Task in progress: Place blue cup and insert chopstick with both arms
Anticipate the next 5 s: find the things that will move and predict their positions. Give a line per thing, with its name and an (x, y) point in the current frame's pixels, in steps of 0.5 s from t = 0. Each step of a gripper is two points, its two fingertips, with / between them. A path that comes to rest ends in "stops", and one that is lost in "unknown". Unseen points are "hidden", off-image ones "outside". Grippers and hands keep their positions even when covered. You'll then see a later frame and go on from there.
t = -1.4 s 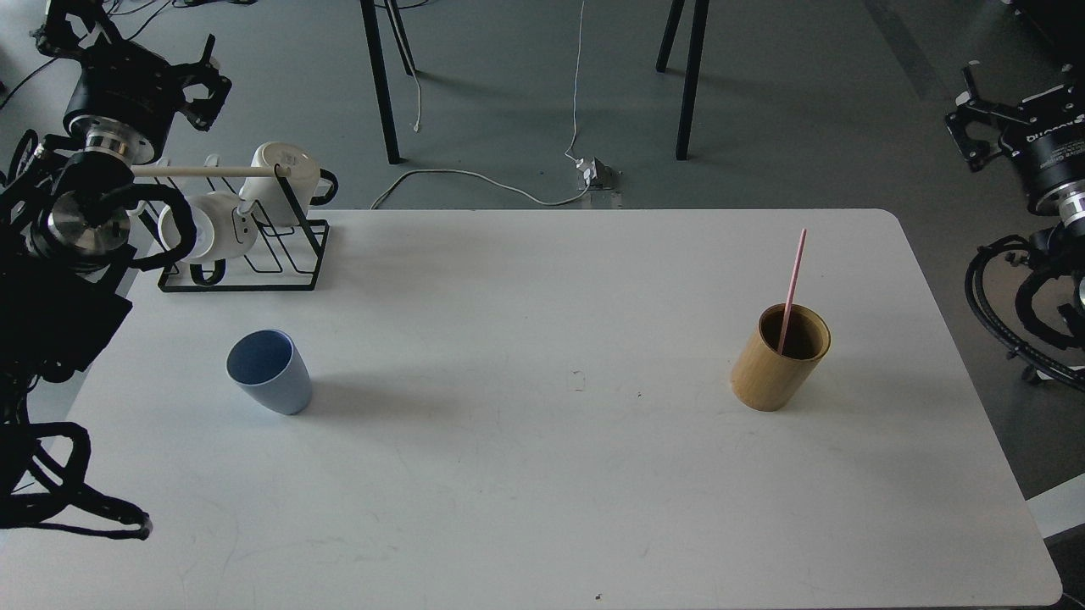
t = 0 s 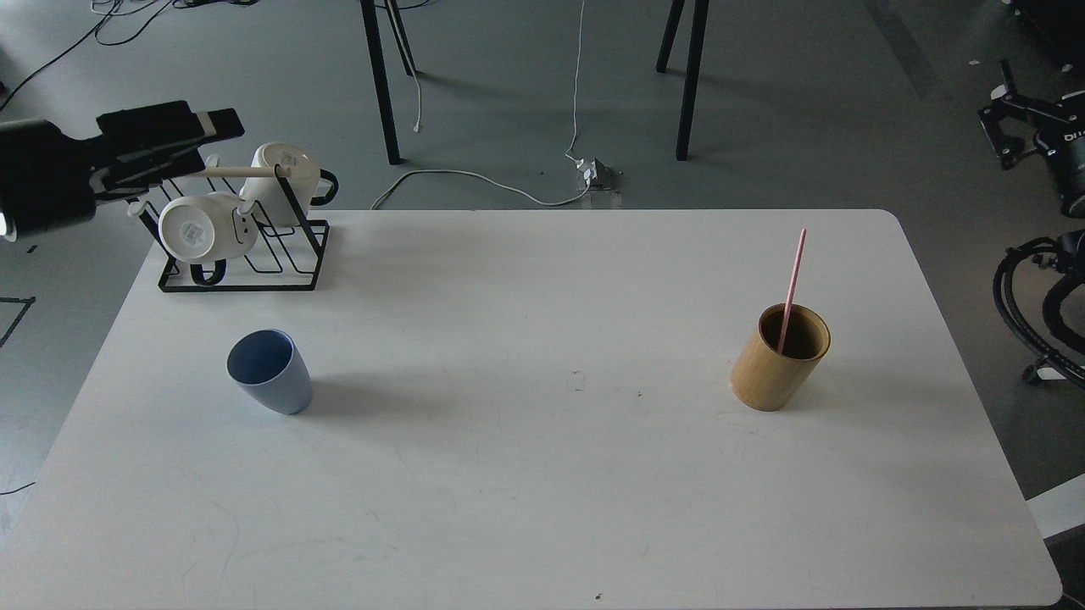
blue cup: (270, 371) (271, 372) (274, 373) (276, 374) (317, 324) (495, 330) (599, 374) (593, 382) stops
robot's left gripper: (235, 155)/(195, 176) (236, 296)/(197, 283) (257, 341)/(233, 332) (244, 345)/(241, 344) (276, 294)/(276, 294) (502, 271)/(501, 270) (585, 347)/(584, 345) (596, 368)/(572, 331) (584, 126)/(541, 157) outside outside/(300, 6)
robot's right gripper: outside/(1014, 61) outside/(1035, 62) outside/(1031, 61) outside/(1038, 61) outside/(1051, 54) outside outside outside outside (1022, 30)/(988, 111) (835, 239)/(876, 243)

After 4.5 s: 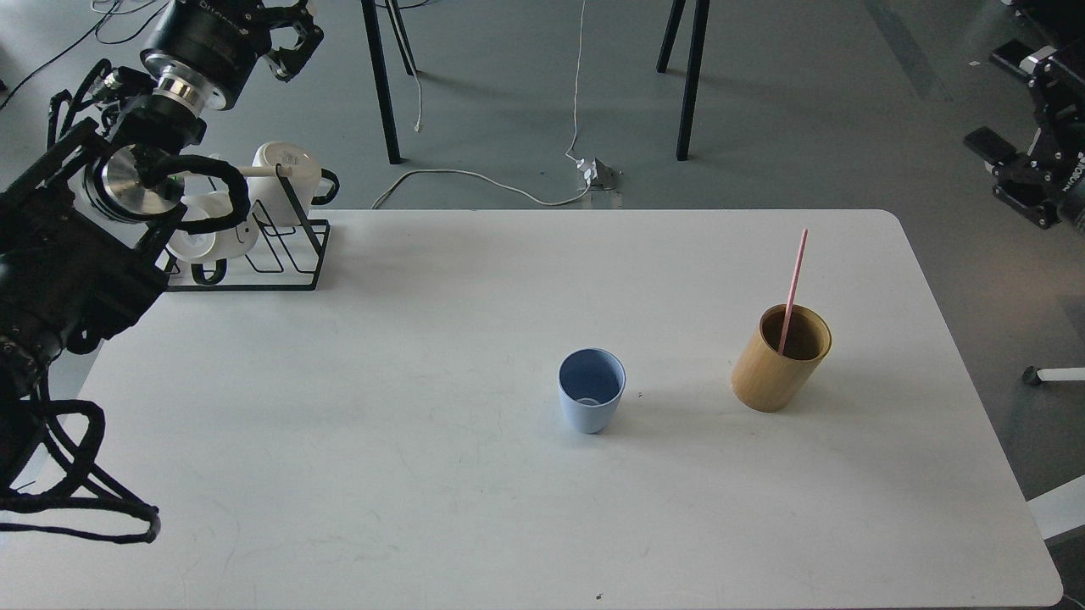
pink chopstick: (788, 312) (788, 312) (788, 312) (778, 313) (803, 292) (746, 125) (645, 190) (599, 286) (580, 332) stops
robot's left gripper: outside outside/(298, 7) outside/(298, 10) outside/(292, 16) outside/(289, 10) stops
robot's right gripper: (990, 62)/(974, 134) (823, 250)/(865, 249) (772, 262)/(798, 257) (776, 258)/(781, 257) (802, 238)/(803, 237) outside (589, 200)/(590, 200) (561, 259)/(564, 258) (558, 276)/(584, 266) (582, 113)/(631, 132) outside

